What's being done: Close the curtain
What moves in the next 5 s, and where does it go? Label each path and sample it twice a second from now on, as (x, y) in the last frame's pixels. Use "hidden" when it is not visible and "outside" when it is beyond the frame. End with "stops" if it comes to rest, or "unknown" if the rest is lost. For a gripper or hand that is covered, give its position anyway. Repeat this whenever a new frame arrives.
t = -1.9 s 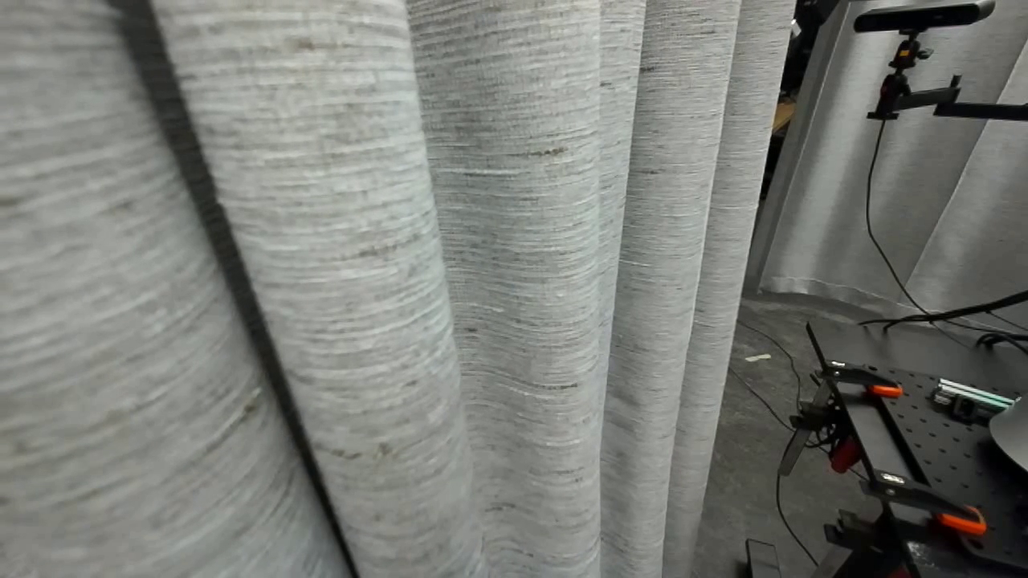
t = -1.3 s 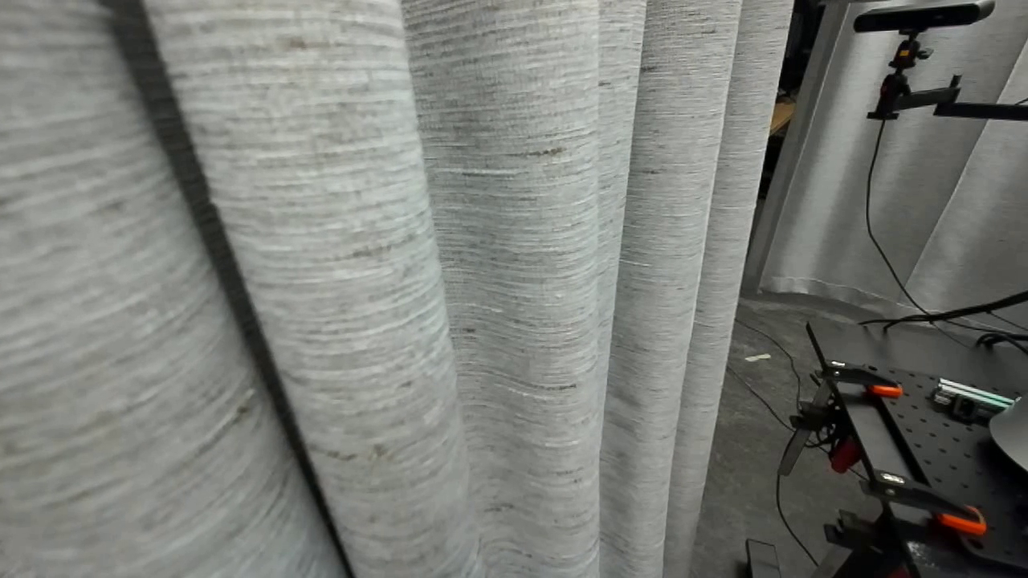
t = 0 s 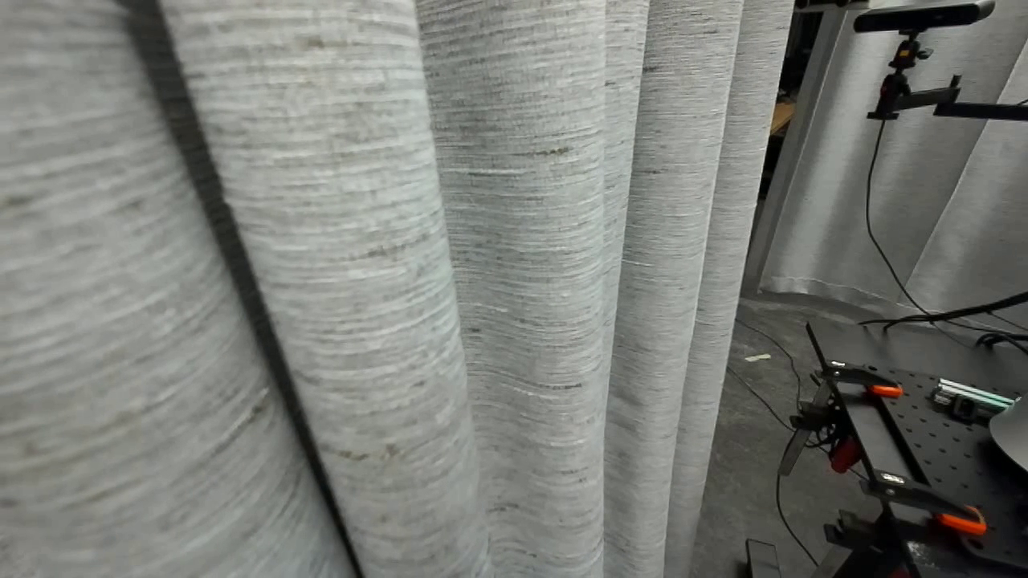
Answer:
grey textured curtain: (373, 283) (367, 283) (361, 283) (359, 283) stops

